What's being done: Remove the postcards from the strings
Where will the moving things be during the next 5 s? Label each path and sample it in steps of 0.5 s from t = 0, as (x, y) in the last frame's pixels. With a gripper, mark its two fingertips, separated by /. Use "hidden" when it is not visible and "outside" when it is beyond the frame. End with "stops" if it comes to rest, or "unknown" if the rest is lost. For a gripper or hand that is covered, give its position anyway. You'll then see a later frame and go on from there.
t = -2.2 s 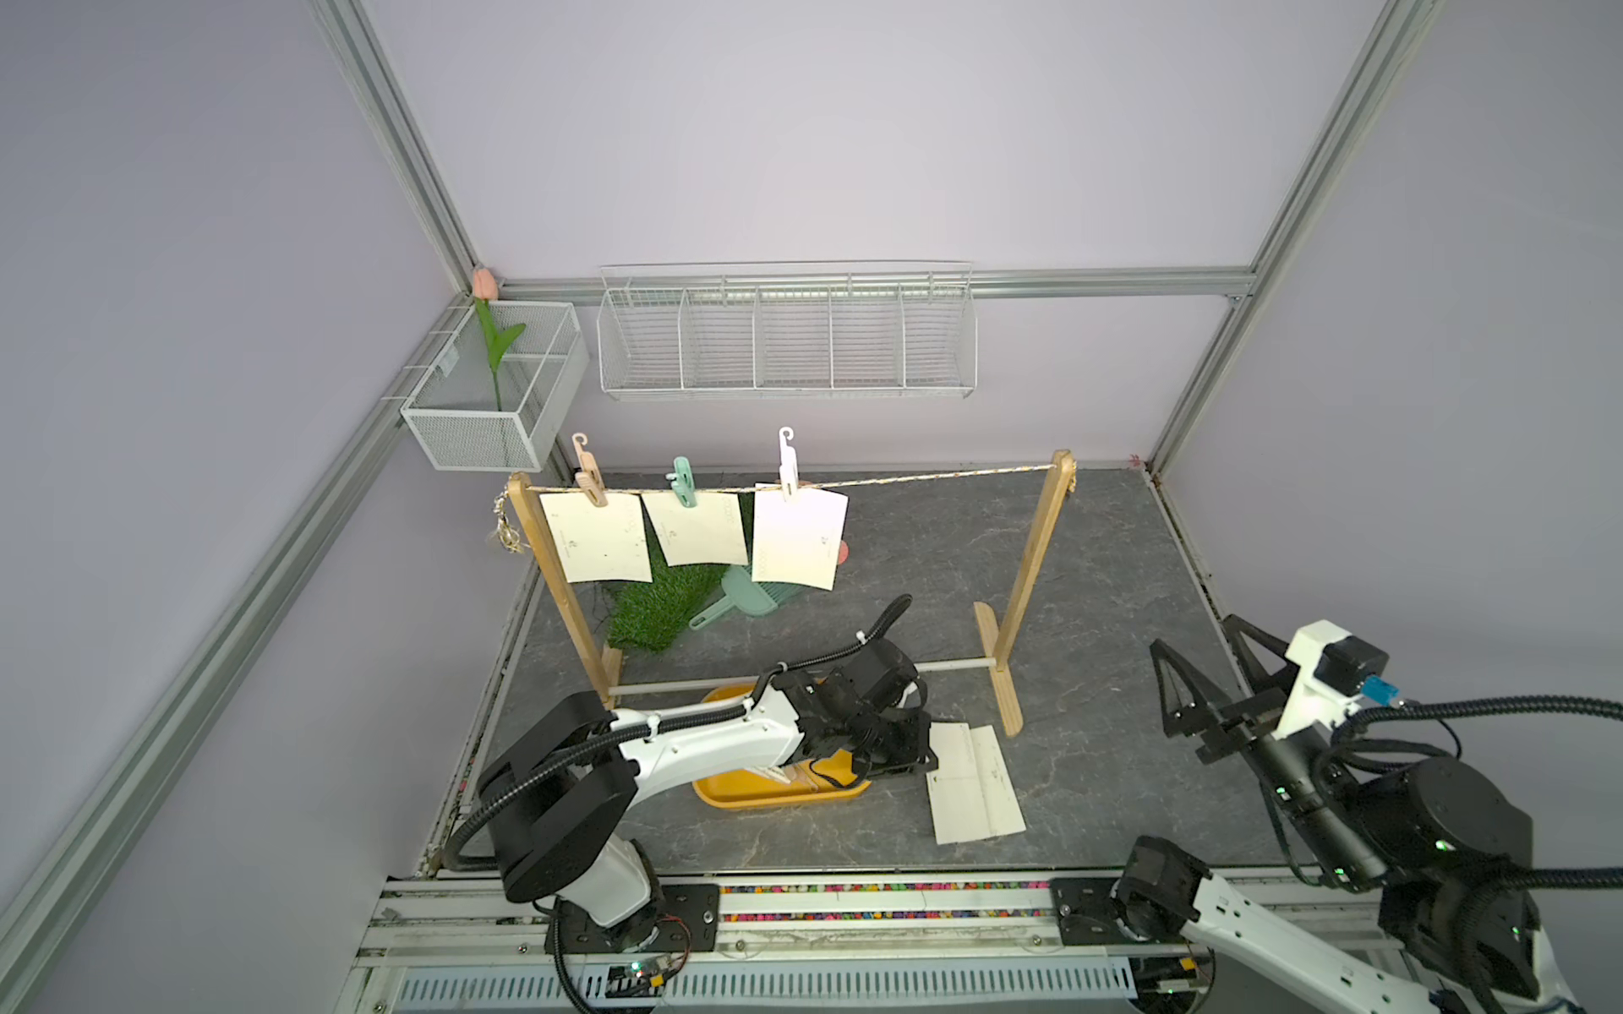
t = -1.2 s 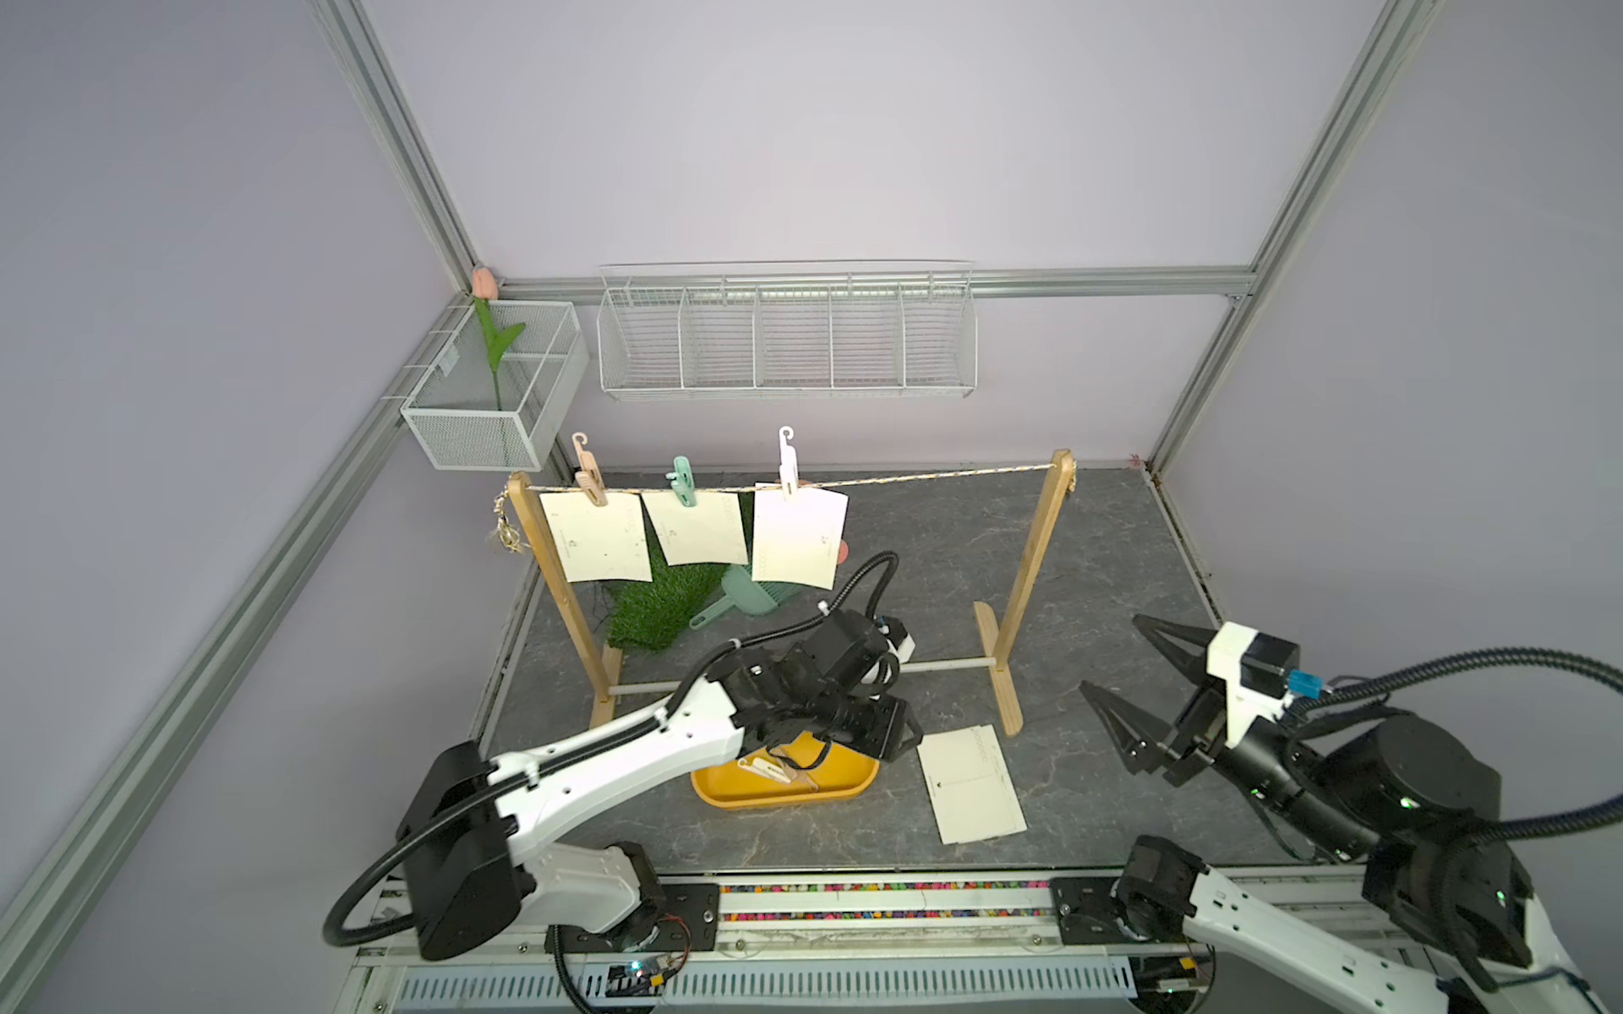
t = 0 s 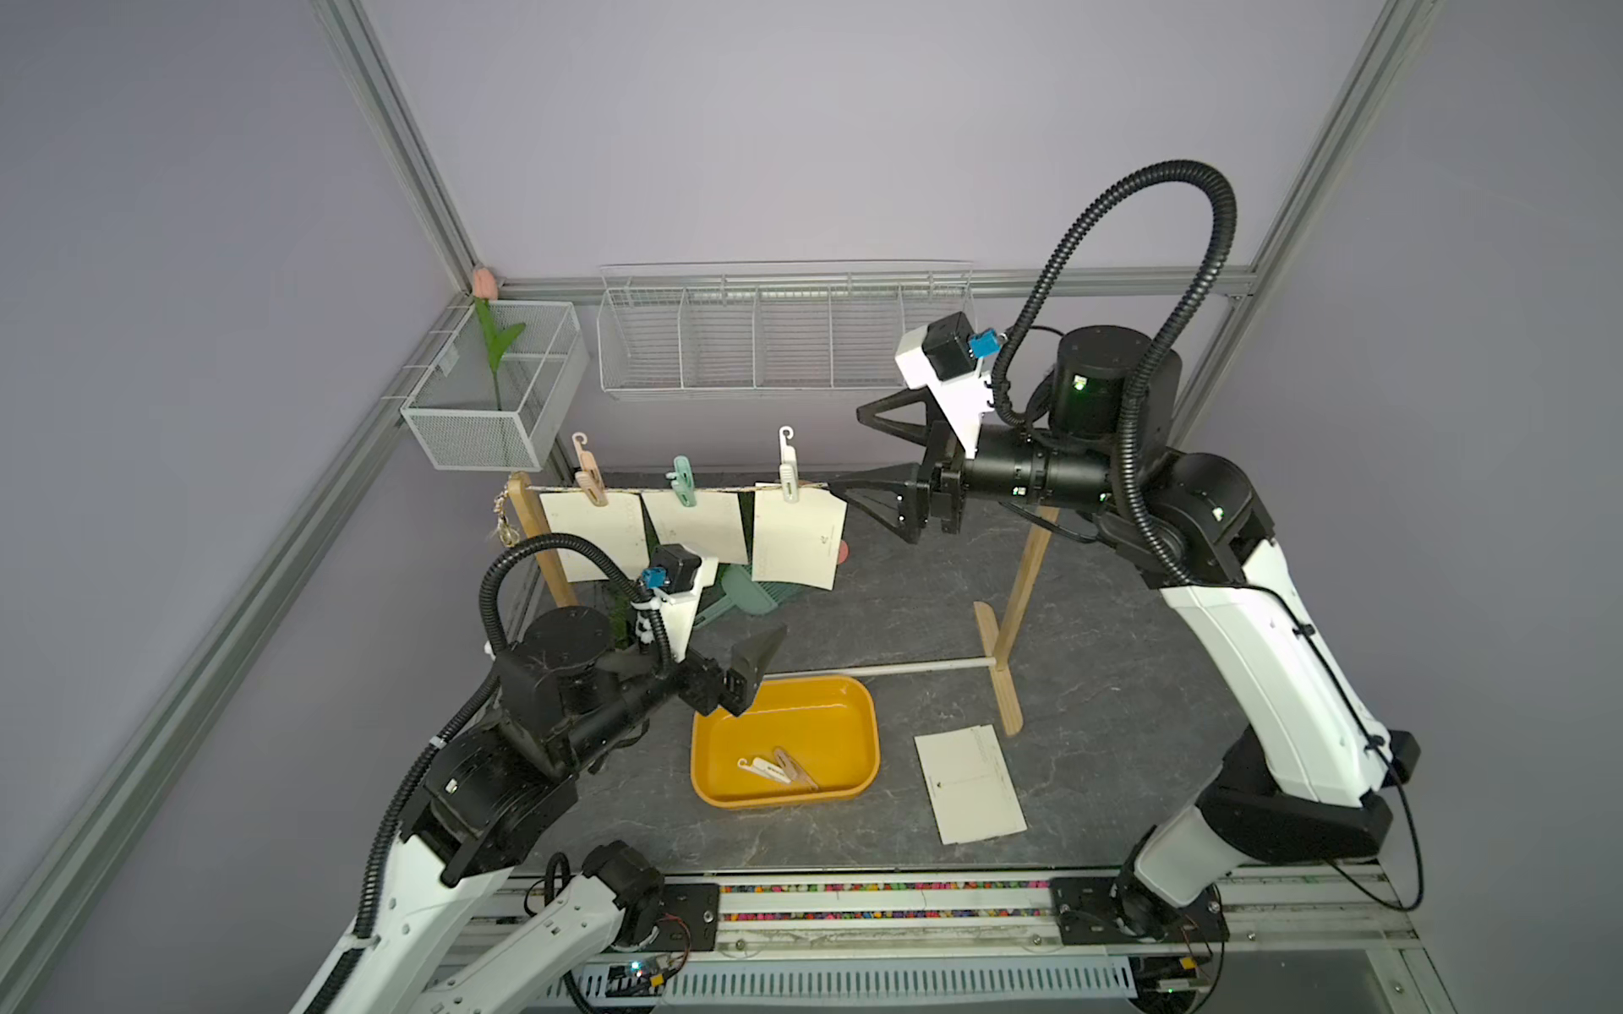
cream postcard: (796, 537) (796, 537) (796, 537) (798, 543) (796, 538) (795, 539) (801, 546) (800, 578) (767, 612) (700, 620) (663, 625)
white clothespin: (789, 464) (789, 464) (789, 464) (788, 467) (785, 468) (784, 466) (786, 454) (828, 454) (873, 526) (830, 637) (797, 726)
robot's left gripper: (714, 582)/(783, 628) (719, 543)/(778, 580) (756, 541)/(791, 568) (764, 561)/(768, 565) (766, 560)/(768, 561) (767, 558)/(769, 560) (771, 567)/(773, 569) (785, 604)/(786, 606) (738, 646)/(740, 649) (632, 661)/(635, 664) (639, 665)/(642, 668)
robot's right gripper: (831, 484)/(859, 417) (828, 477)/(850, 420) (826, 481)/(844, 424) (821, 472)/(838, 417) (779, 477)/(798, 424) (762, 487)/(769, 458) (760, 463)/(764, 448) (777, 426)/(784, 407) (914, 565)/(921, 542) (820, 695)/(825, 677) (774, 747)/(786, 714)

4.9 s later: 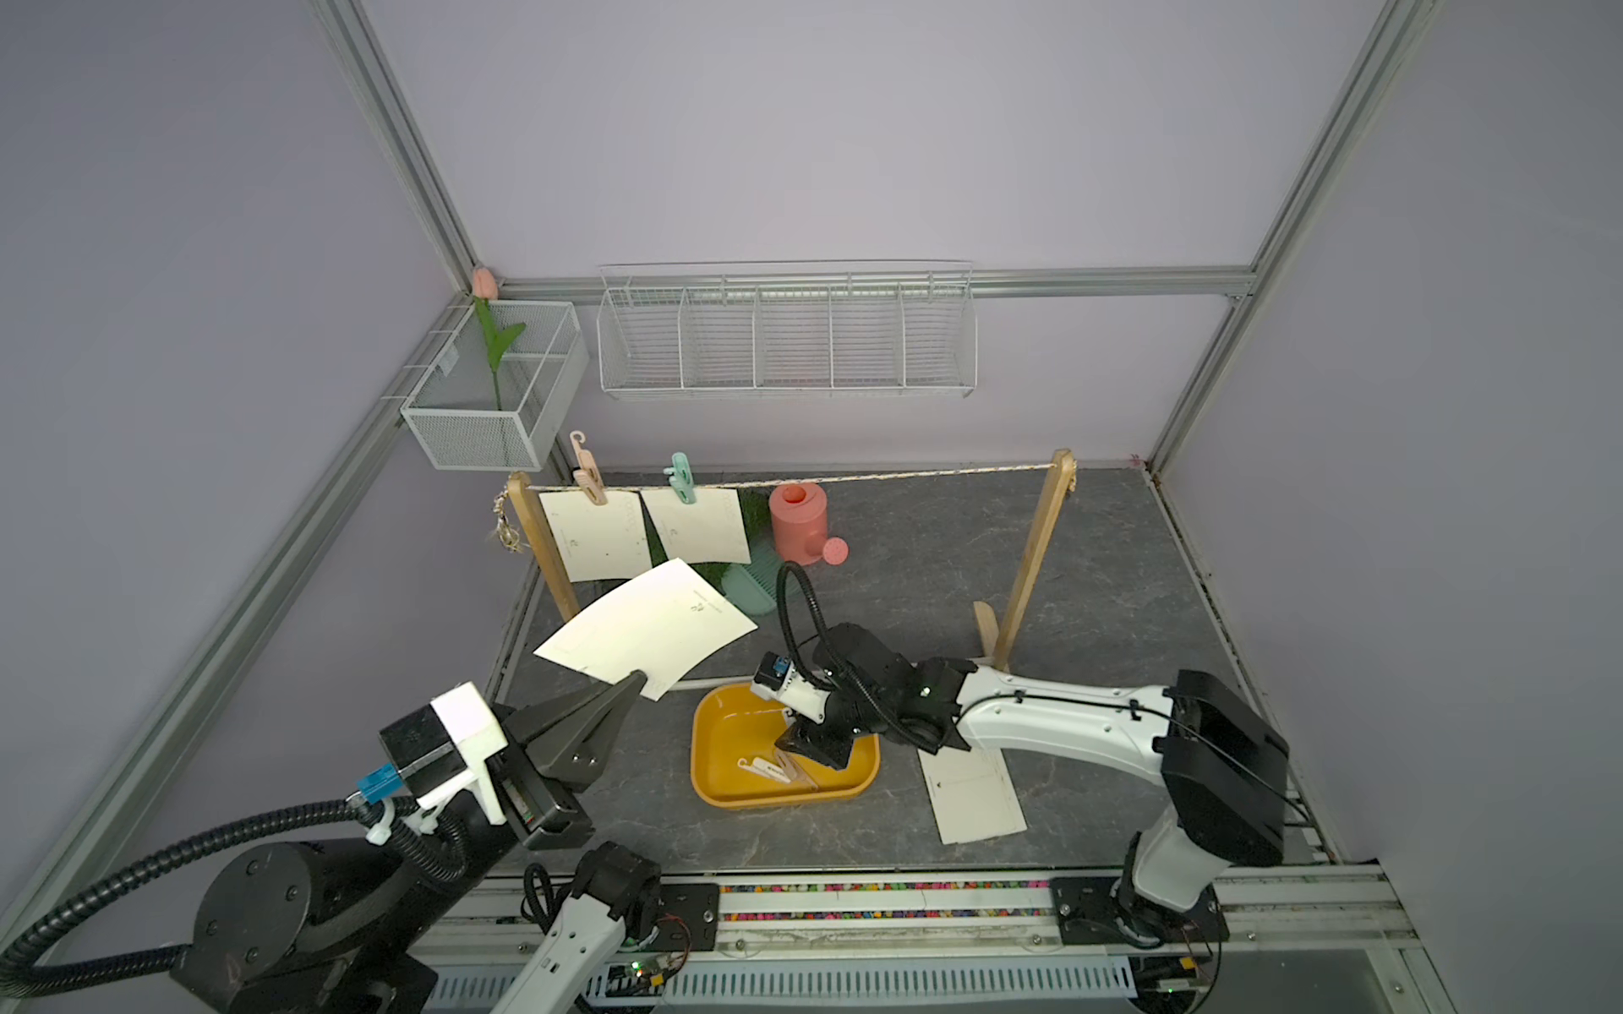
cream postcard: (647, 626) (727, 619) (821, 644) (944, 754) (949, 776) stops
robot's left gripper: (639, 663)/(642, 666) (647, 673)/(649, 676) (789, 647)/(791, 649) (914, 772)/(916, 773) (936, 787)/(938, 787) (968, 787)/(970, 786) (965, 781)/(967, 780) (937, 782)/(946, 778) (914, 708)/(942, 709) (746, 643)/(776, 669) (605, 630)/(666, 651)
robot's right gripper: (777, 746)/(787, 719) (799, 717)/(819, 677) (987, 671)/(1022, 621) (1075, 670)/(1123, 610) (1088, 663)/(1141, 600) (1103, 668)/(1156, 604) (1103, 668)/(1156, 604) (1096, 669)/(1150, 603) (1065, 665)/(1117, 592) (936, 620)/(965, 529) (777, 555)/(806, 472)

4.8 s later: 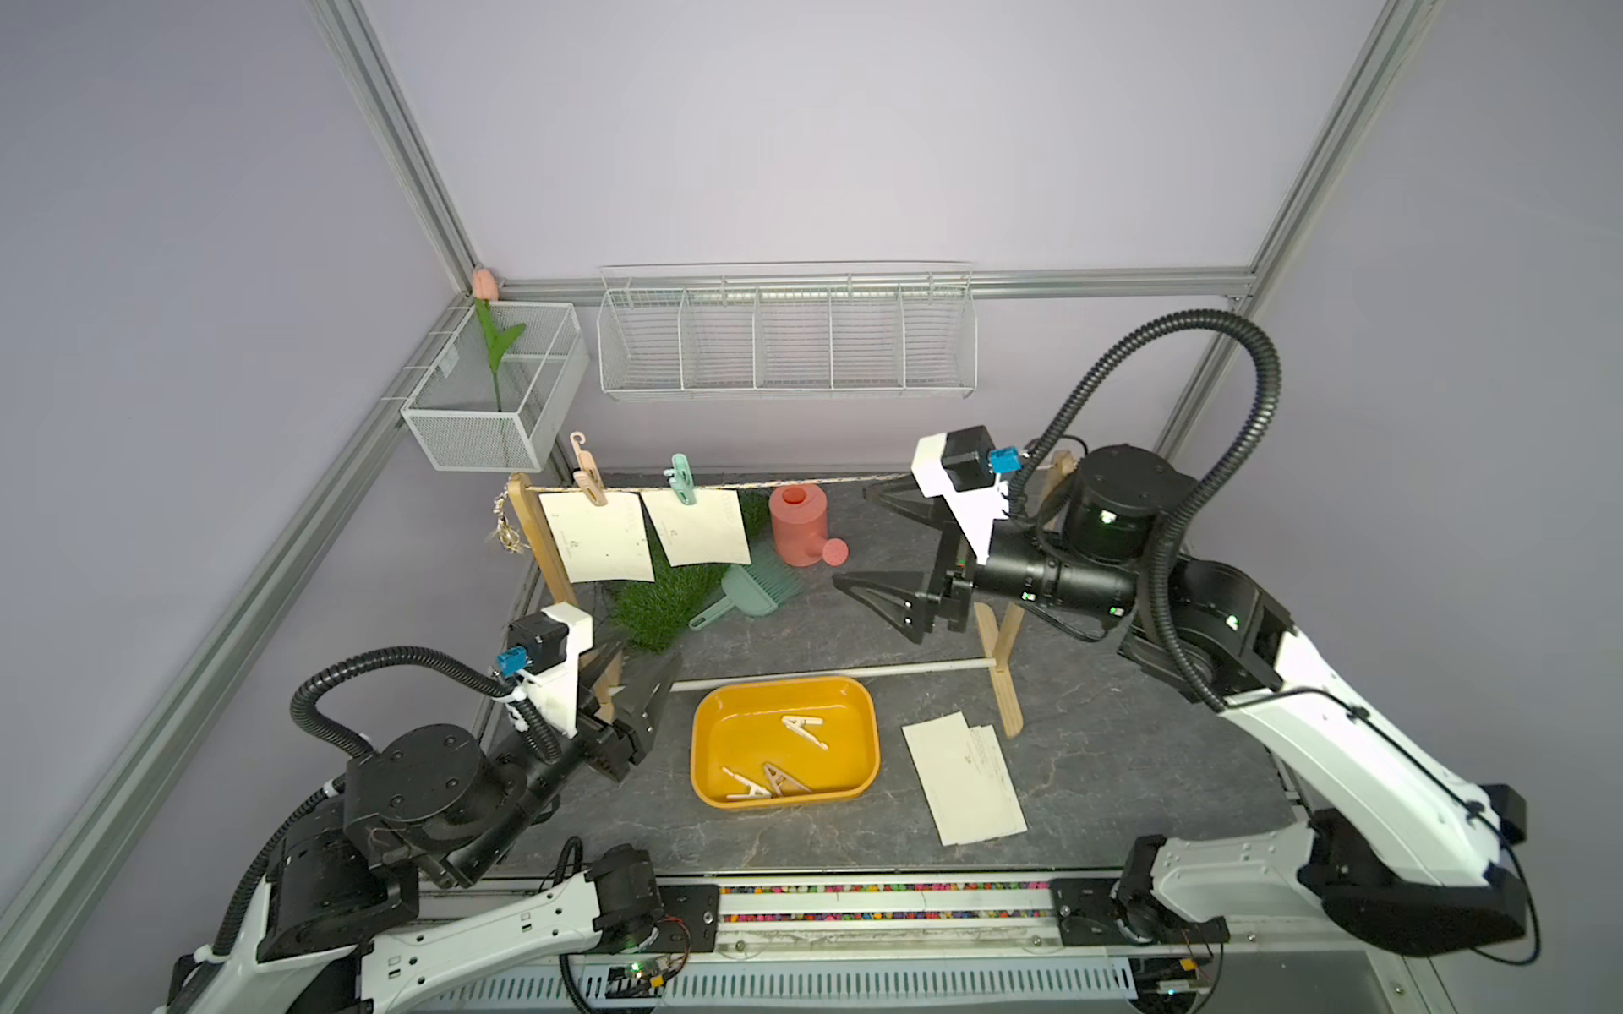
robot's left gripper: (632, 629)/(683, 656) (620, 611)/(692, 634) (641, 579)/(706, 588) (642, 548)/(712, 567) (652, 522)/(711, 544) (678, 530)/(699, 540) (686, 537)/(688, 538) (686, 539)/(688, 540) (687, 539)/(689, 540) (687, 538)/(689, 539) (694, 550)/(696, 551)
robot's right gripper: (835, 578)/(864, 495) (713, 554)/(744, 479) (728, 550)/(761, 470) (738, 525)/(758, 437) (742, 564)/(744, 476) (743, 562)/(746, 473) (696, 509)/(714, 440) (679, 506)/(696, 446) (662, 496)/(676, 449) (654, 487)/(661, 458) (655, 478)/(660, 457)

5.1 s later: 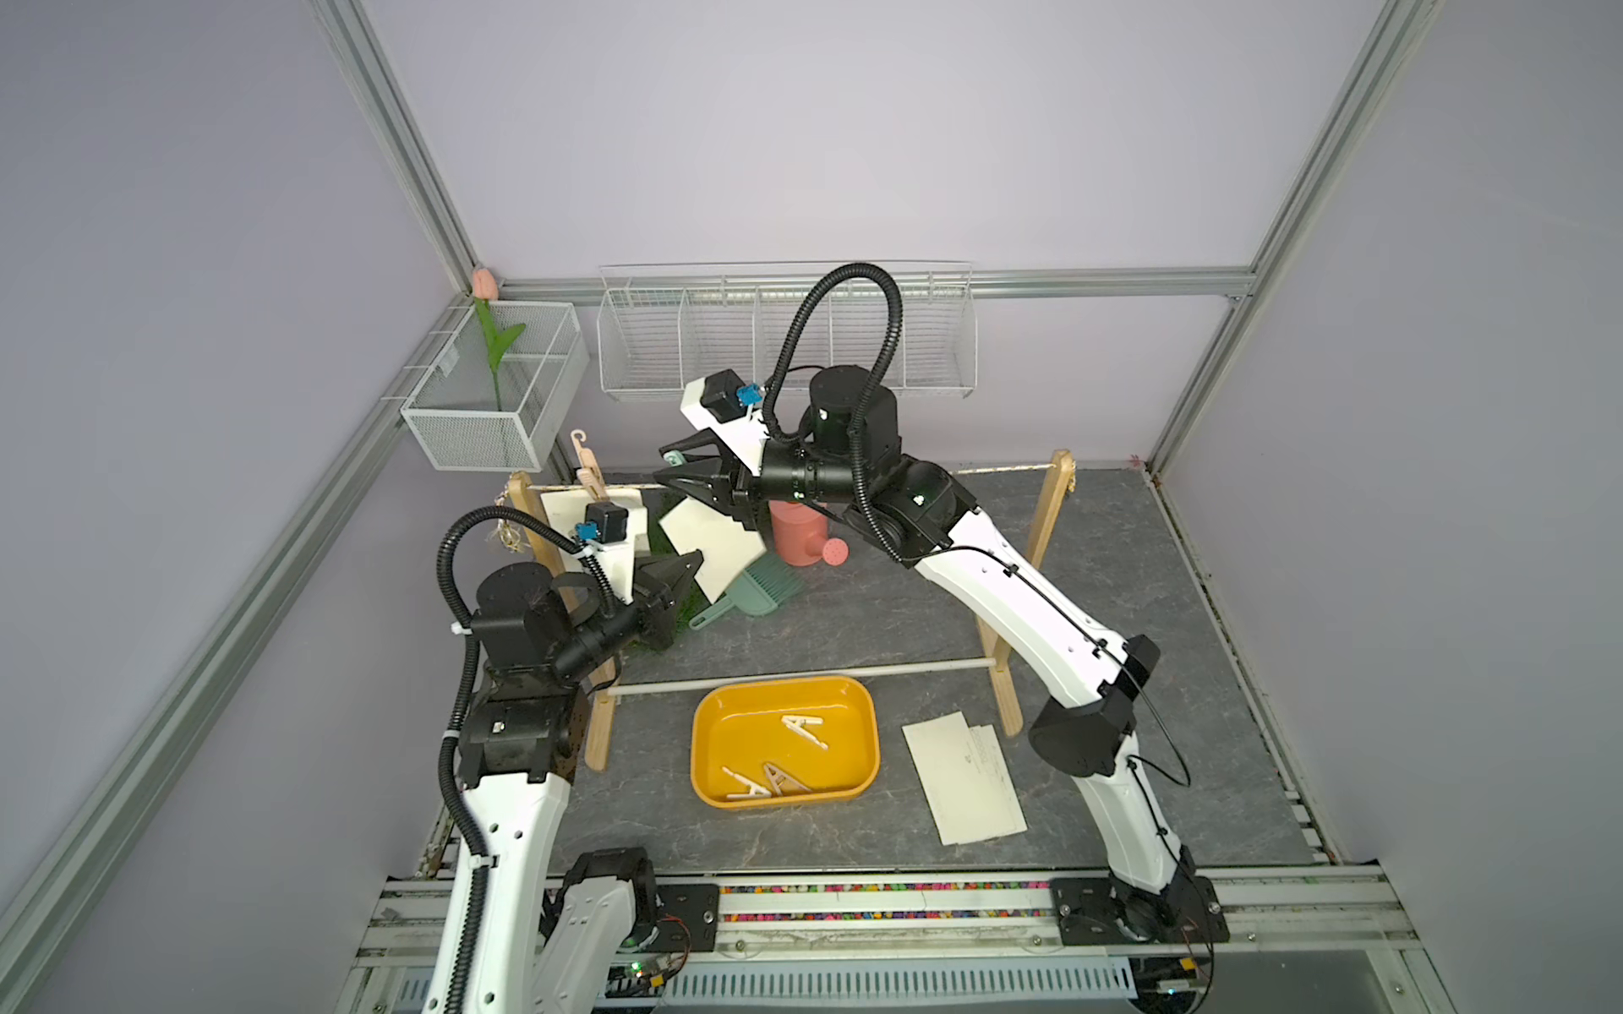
cream postcard: (713, 545) (738, 561) (740, 583) (746, 581) (718, 629) (720, 629) (756, 618) (873, 627) (937, 721) (945, 759) (950, 768)
teal clothespin: (677, 466) (727, 460) (859, 548) (882, 644) (766, 705) (735, 748) (746, 753) (746, 753) (746, 753) hidden hidden
robot's left gripper: (697, 555)/(699, 556) (727, 582)/(729, 583) (717, 609)/(719, 611) (723, 603)/(724, 606) (694, 648)/(696, 652) (698, 651)/(700, 655) (718, 631)/(720, 634) (868, 650)/(869, 651) (917, 731)/(918, 731) (932, 767)/(934, 766) (945, 768)/(947, 767)
robot's right gripper: (656, 473)/(662, 453) (680, 430)/(688, 405) (822, 525)/(829, 494) (863, 656)/(871, 633) (752, 720)/(760, 701) (718, 737)/(733, 706) (821, 679)/(843, 646) (1025, 643)/(1081, 613) (1156, 648)/(1225, 638) (1133, 648)/(1203, 635) (1139, 651)/(1208, 638)

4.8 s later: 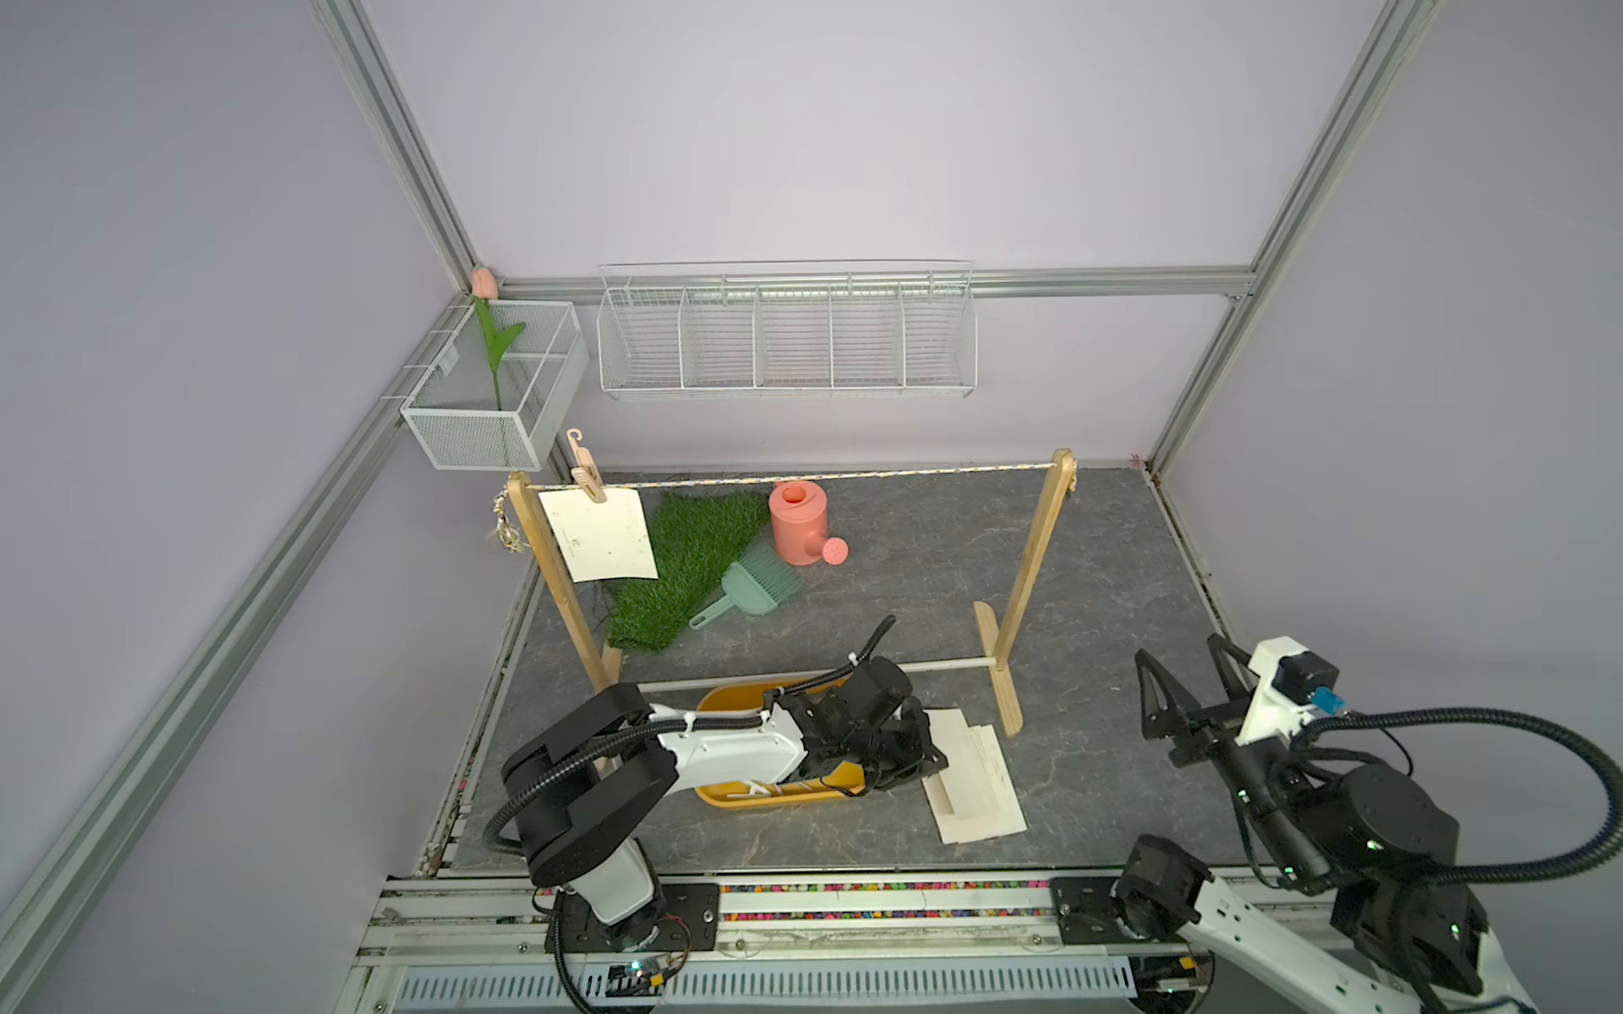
cream postcard: (599, 535) (599, 535) (599, 535) (599, 535) (599, 535) (599, 535) (599, 535) (599, 535) (599, 535) (603, 518) (653, 531)
peach clothespin: (586, 466) (586, 466) (586, 466) (586, 466) (586, 466) (586, 466) (586, 466) (586, 466) (586, 466) (589, 456) (646, 465)
wooden rack with string: (796, 593) (796, 593) (796, 593) (796, 593) (796, 593) (796, 593) (796, 593) (796, 593) (796, 593) (798, 587) (848, 593)
robot's left gripper: (944, 767)/(946, 766) (938, 773)/(946, 769) (908, 741)/(930, 739) (783, 653)/(824, 673) (700, 679)/(741, 692) (683, 676)/(719, 677) (701, 659)/(745, 664) (590, 578)/(653, 620) (566, 563)/(644, 606) (642, 567)/(717, 615) (644, 570)/(718, 619)
robot's right gripper: (1140, 651)/(1209, 638) (1139, 651)/(1208, 638) (1129, 652)/(1198, 636) (1021, 637)/(1070, 580) (840, 544)/(873, 469) (658, 487)/(690, 408) (620, 506)/(653, 441) (729, 547)/(754, 464) (795, 665)/(819, 591) (810, 602)/(841, 572) (901, 567)/(932, 559)

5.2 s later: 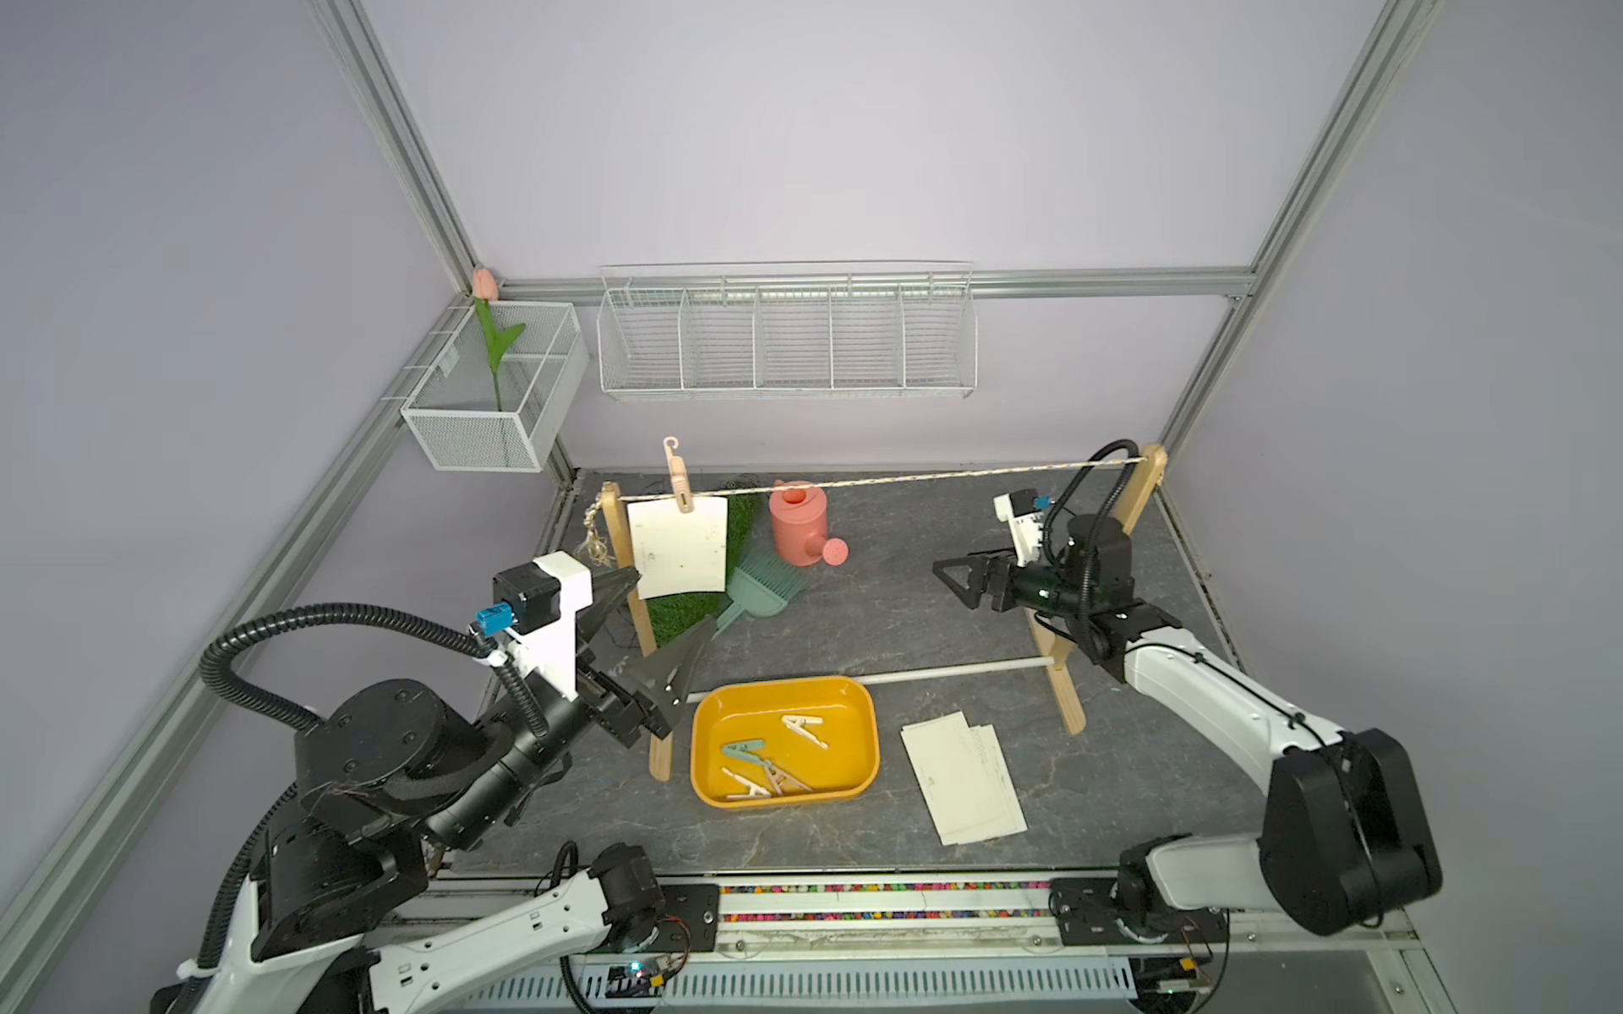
cream postcard: (680, 545) (751, 550) stops
peach clothespin: (677, 474) (753, 488) (758, 489) (758, 489) (758, 489) (758, 489) (753, 483) (748, 470) stops
wooden rack with string: (875, 598) (941, 620) stops
robot's left gripper: (642, 570)/(716, 619) (636, 561)/(714, 612) (729, 558)/(799, 614) (728, 653)/(776, 666) (767, 657)/(798, 645) (755, 627)/(774, 616) (731, 584)/(755, 572) (742, 572)/(763, 567) (737, 594)/(744, 593) stops
robot's right gripper: (933, 566)/(965, 558) (1004, 561)/(1043, 557) (908, 655)/(922, 622) (874, 799)/(867, 742) (931, 801)/(912, 703) (853, 539)/(883, 462) (795, 489)/(826, 421) (751, 478)/(780, 421) (738, 491)/(766, 436) (734, 484)/(758, 440) (739, 472)/(750, 450)

